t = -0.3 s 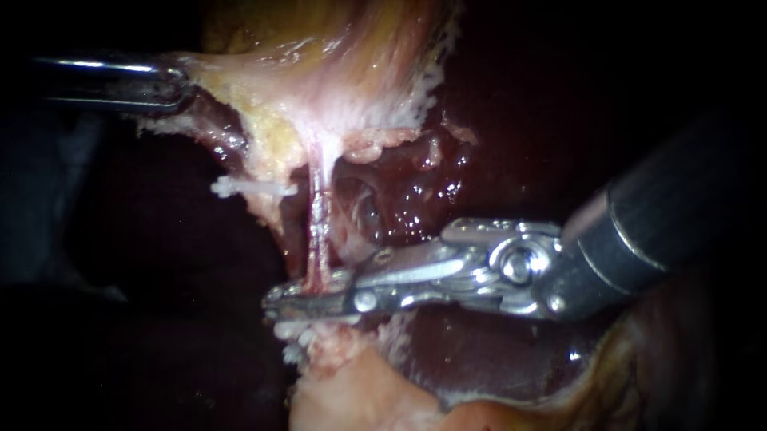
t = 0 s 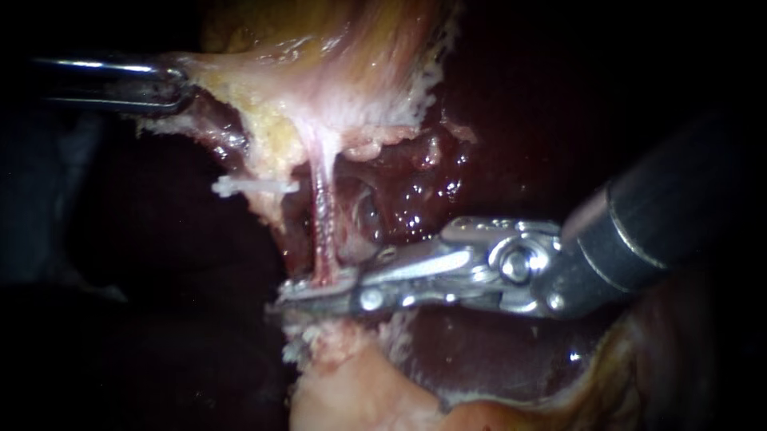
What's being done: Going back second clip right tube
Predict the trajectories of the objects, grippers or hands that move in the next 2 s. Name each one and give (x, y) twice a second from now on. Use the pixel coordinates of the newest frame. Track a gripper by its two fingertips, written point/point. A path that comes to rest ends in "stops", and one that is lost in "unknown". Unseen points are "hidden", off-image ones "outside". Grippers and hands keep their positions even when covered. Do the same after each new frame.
white surgical clip: (319, 290) (323, 280) (326, 274) (334, 274) (345, 273)
gallbladder with tubes: (319, 81) (319, 81) (319, 81) (329, 85) (345, 91)
left gripper: (193, 84)/(188, 104) (192, 84)/(187, 104) (192, 84)/(187, 104) (213, 92)/(207, 112) (242, 105)/(235, 125)
right gripper: (280, 289)/(270, 311) (337, 261)/(327, 314) (403, 228)/(397, 302) (453, 205)/(452, 282) (454, 206)/(453, 283)

